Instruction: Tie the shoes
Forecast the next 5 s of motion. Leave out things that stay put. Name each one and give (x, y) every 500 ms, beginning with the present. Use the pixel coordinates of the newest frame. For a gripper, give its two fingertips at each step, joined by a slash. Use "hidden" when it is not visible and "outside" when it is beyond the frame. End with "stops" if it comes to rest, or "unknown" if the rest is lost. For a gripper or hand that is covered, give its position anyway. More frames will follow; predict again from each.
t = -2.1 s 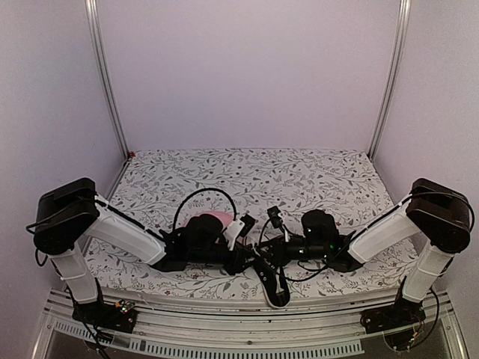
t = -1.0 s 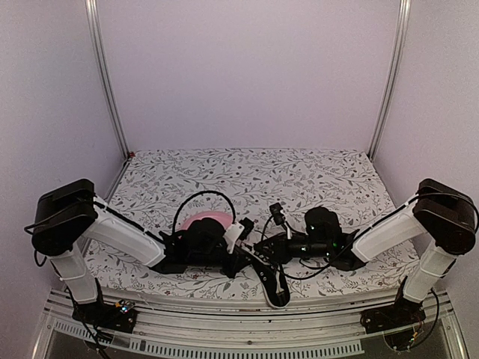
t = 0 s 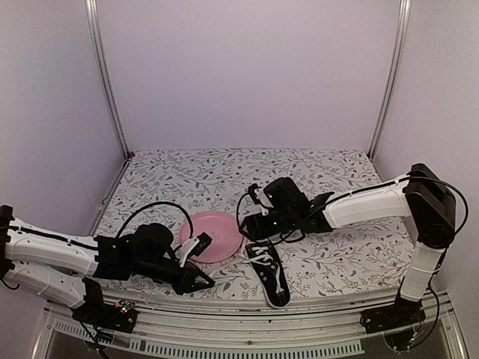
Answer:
white shoelace: (249, 258) (248, 257) (248, 257) (250, 254) (258, 253) (259, 254) (254, 252) (254, 257) (254, 259) (257, 259) (266, 256)
robot's left gripper: (214, 285)/(214, 286) (215, 286)/(215, 286) (215, 283)/(215, 283) (213, 275)/(213, 275) (203, 271)/(203, 271) (185, 262)/(185, 262) (214, 216)/(214, 216) (242, 203)/(242, 203) (249, 207)/(249, 207) (244, 200)/(254, 207) (261, 267)/(269, 275)
robot's right gripper: (240, 230)/(258, 224) (237, 232)/(253, 225) (248, 228)/(249, 227) (262, 218)/(263, 217) (321, 220)/(322, 220) (333, 237)/(334, 237) (262, 257)/(263, 256) (230, 244)/(246, 228) (245, 223)/(257, 215) (250, 213)/(250, 212) (302, 210)/(303, 210)

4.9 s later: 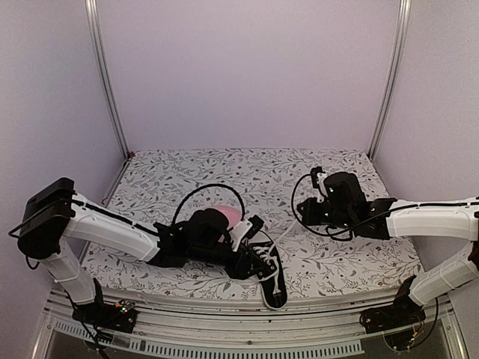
white shoelace: (266, 256) (269, 255) (269, 254) (273, 253) (274, 255) (277, 252) (266, 241) (265, 250) (265, 256) stops
robot's left gripper: (258, 258)/(267, 267) (269, 273)/(275, 279) (271, 277)/(271, 278) (241, 268)/(241, 268) (238, 274)/(238, 274) (262, 252)/(263, 252) (264, 255)/(264, 255) (262, 253)/(263, 253) stops
robot's right gripper: (297, 208)/(298, 208) (305, 208)/(306, 208) (307, 207)/(308, 207) (337, 211)/(337, 211) (346, 234)/(346, 235) (339, 221)/(339, 221) (275, 192)/(276, 192) (270, 219)/(288, 219) (266, 249)/(272, 245) (263, 256)/(266, 253) (265, 253)/(265, 253)

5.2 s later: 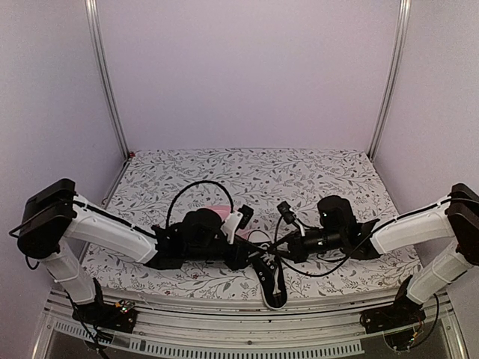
white shoelace: (263, 254) (259, 252) (257, 251) (257, 251) (257, 250) (258, 252) (262, 257) (263, 262) (262, 268) stops
robot's left gripper: (255, 247)/(263, 252) (241, 220)/(250, 225) (256, 219)/(263, 226) (260, 228)/(264, 231) (260, 228)/(260, 228) (244, 228)/(244, 228) (245, 261)/(246, 261) (285, 274)/(289, 274) (247, 249)/(258, 251) (257, 233)/(266, 233) (262, 236)/(267, 236)
robot's right gripper: (268, 251)/(268, 250) (273, 255)/(274, 255) (273, 255)/(274, 255) (272, 254)/(273, 254) (273, 255)/(273, 254) (273, 253)/(274, 252) (266, 241)/(266, 241) (264, 242)/(264, 242) (262, 241)/(263, 241) (262, 245)/(263, 245) (262, 245)/(263, 245)

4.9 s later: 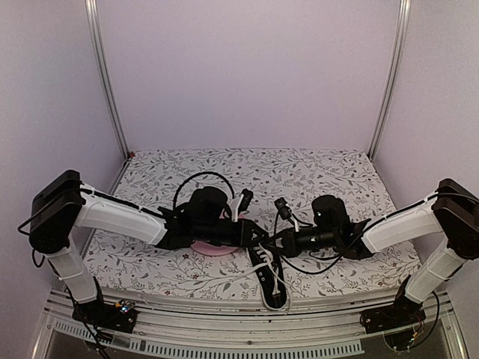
robot's left gripper: (262, 236)/(267, 236) (262, 237)/(265, 237) (261, 240)/(261, 240) (259, 242)/(259, 242) (259, 242)/(259, 242) (260, 244)/(261, 244) (253, 271)/(253, 271) (248, 270)/(252, 272) (251, 243)/(260, 246) (264, 254)/(271, 256) (268, 259)/(270, 259)
robot's right gripper: (262, 245)/(263, 245) (262, 245)/(262, 245) (262, 245)/(263, 245) (275, 264)/(282, 259) (280, 287)/(285, 284) (278, 271)/(278, 271) (278, 274)/(279, 274) (280, 269)/(281, 269) stops

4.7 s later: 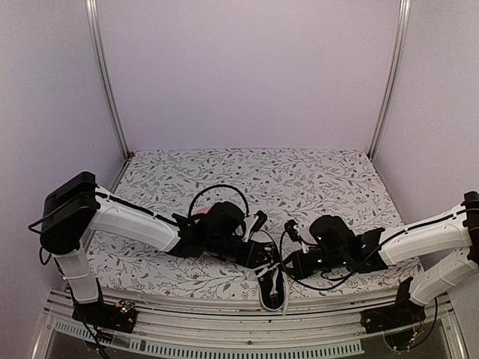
robot's left gripper: (265, 258)/(270, 260) (269, 258)/(269, 259) (265, 254)/(265, 254) (267, 254)/(267, 254) (255, 250)/(260, 250) (256, 250)/(261, 250) (264, 253)/(267, 253) (264, 258)/(266, 258) (264, 263)/(266, 263) stops
robot's right gripper: (279, 267)/(280, 267) (275, 262)/(276, 262) (269, 262)/(270, 262) (264, 262)/(265, 261) (265, 260)/(265, 260) (265, 260)/(266, 260) (266, 261)/(266, 260) (267, 262)/(267, 262) stops

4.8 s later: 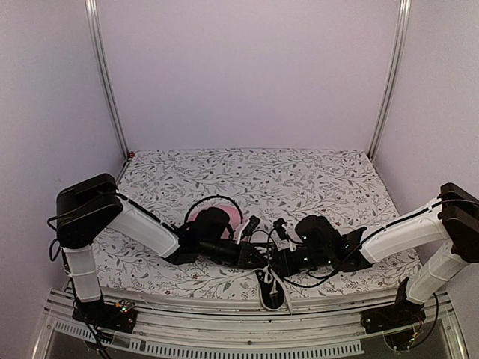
robot's left gripper: (267, 263)/(267, 263) (263, 263)/(263, 263) (261, 261)/(263, 261) (263, 256)/(269, 258) (263, 262)/(269, 264) (265, 263)/(265, 263) (264, 257)/(264, 257) (263, 257)/(263, 257) (263, 261)/(264, 261) (259, 259)/(263, 261) (254, 255)/(260, 256)
robot's right gripper: (269, 264)/(269, 264) (267, 255)/(276, 253) (274, 260)/(286, 256) (284, 268)/(291, 266) (281, 271)/(287, 270) (282, 270)/(283, 270) (271, 261)/(271, 260) (263, 263)/(263, 263) stops

